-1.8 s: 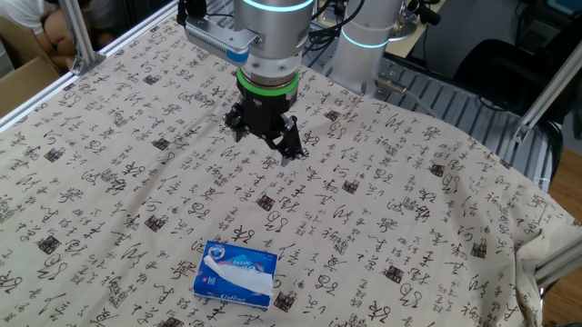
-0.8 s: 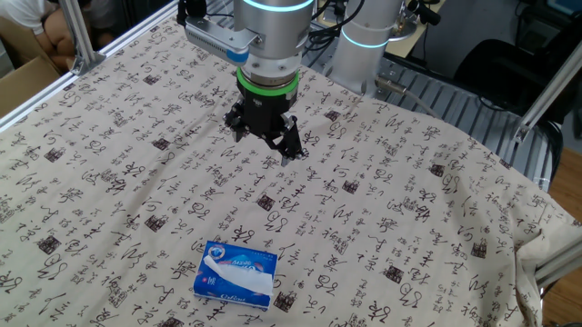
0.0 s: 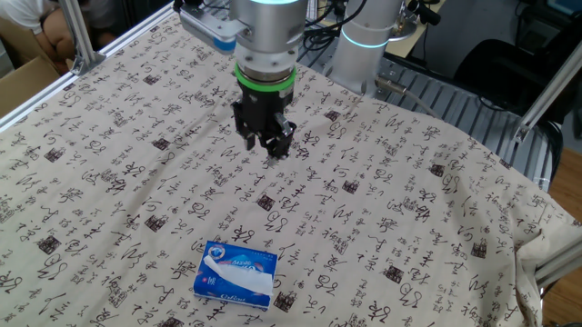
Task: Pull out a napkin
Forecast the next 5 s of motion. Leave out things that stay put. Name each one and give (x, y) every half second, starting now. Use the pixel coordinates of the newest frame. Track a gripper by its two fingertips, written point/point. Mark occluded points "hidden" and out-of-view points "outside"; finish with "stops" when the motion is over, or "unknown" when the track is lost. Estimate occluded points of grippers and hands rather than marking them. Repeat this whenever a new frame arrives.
gripper: (274, 163)/(251, 147) (264, 159)/(260, 155) (262, 157)/(262, 157) (259, 161)/(259, 161) (258, 168)/(258, 168) (258, 180)/(258, 180) (258, 194)/(258, 194) (255, 209)/(255, 209) (249, 224)/(249, 224) (239, 241)/(239, 241) (238, 245)/(238, 245)

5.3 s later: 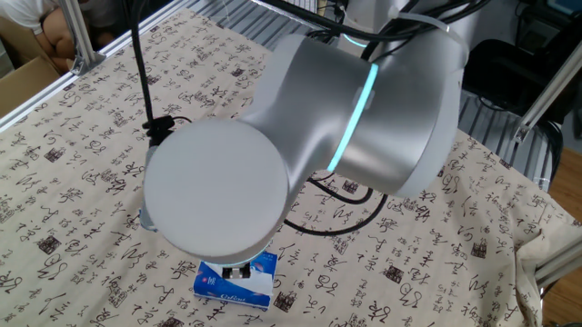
gripper: (238, 245)/(238, 245) (239, 243)/(239, 243) (239, 244)/(239, 244) (239, 244)/(239, 244) (239, 245)/(239, 245) (239, 243)/(239, 243) (239, 245)/(239, 245) (239, 244)/(239, 244) (237, 248)/(237, 248) (236, 260)/(236, 260) (232, 271)/(232, 271)

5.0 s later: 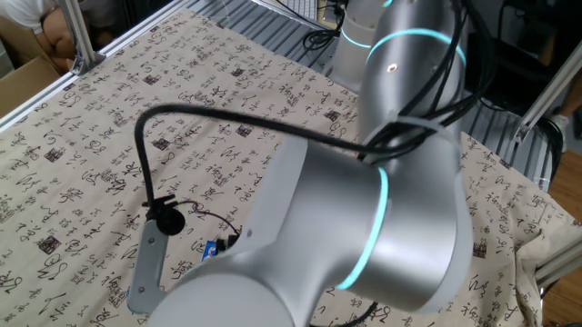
gripper: (226, 274)/(226, 274) (224, 275)/(224, 275) (220, 276)/(220, 276) (212, 277)/(212, 277) (198, 280)/(199, 274) (184, 279)/(183, 273) (171, 275)/(170, 270) (162, 270)/(160, 265) (156, 263)/(154, 258) (160, 261)/(147, 245) (165, 255)/(144, 236)

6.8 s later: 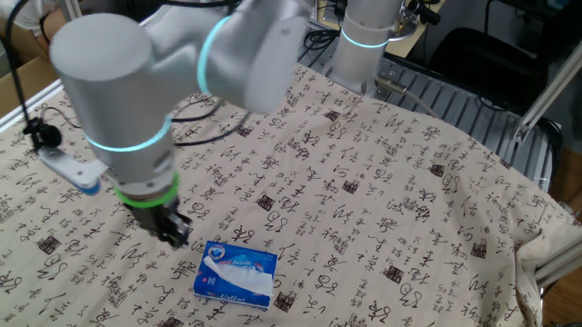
gripper: (179, 247)/(156, 233) (207, 252)/(198, 242) (218, 252)/(218, 252) (223, 253)/(223, 253) (224, 252)/(224, 252) (225, 255)/(225, 255) (225, 255)/(225, 255) (226, 256)/(226, 255) (225, 267)/(226, 255) (224, 269)/(225, 257) (221, 281)/(223, 269)

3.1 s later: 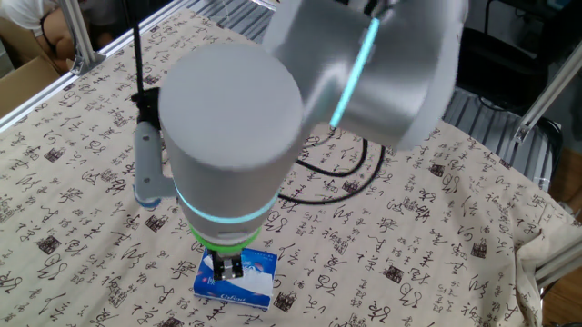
gripper: (225, 255)/(225, 255) (226, 255)/(226, 255) (225, 257)/(226, 256) (225, 268)/(226, 256) (224, 270)/(225, 258) (221, 281)/(223, 269) (220, 282)/(221, 270) (220, 286)/(221, 274) (220, 289)/(222, 272) (225, 282)/(227, 259) (223, 287)/(226, 264)

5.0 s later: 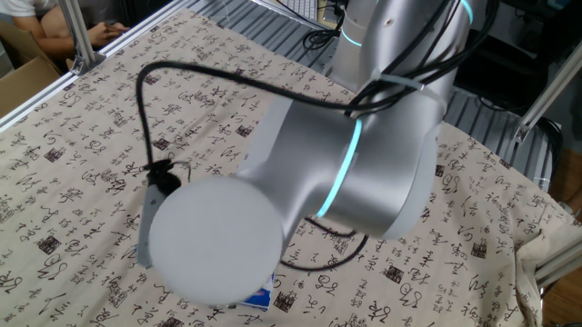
white paper napkin: (239, 274) (238, 271) (238, 268) (236, 261) (234, 257) (234, 256) (234, 258) stops
gripper: (226, 270)/(227, 269) (224, 272)/(224, 272) (223, 255)/(223, 255) (224, 248)/(224, 248) (230, 230)/(230, 230) (230, 220)/(230, 220) (224, 220)/(224, 220) (210, 220)/(210, 220) stops

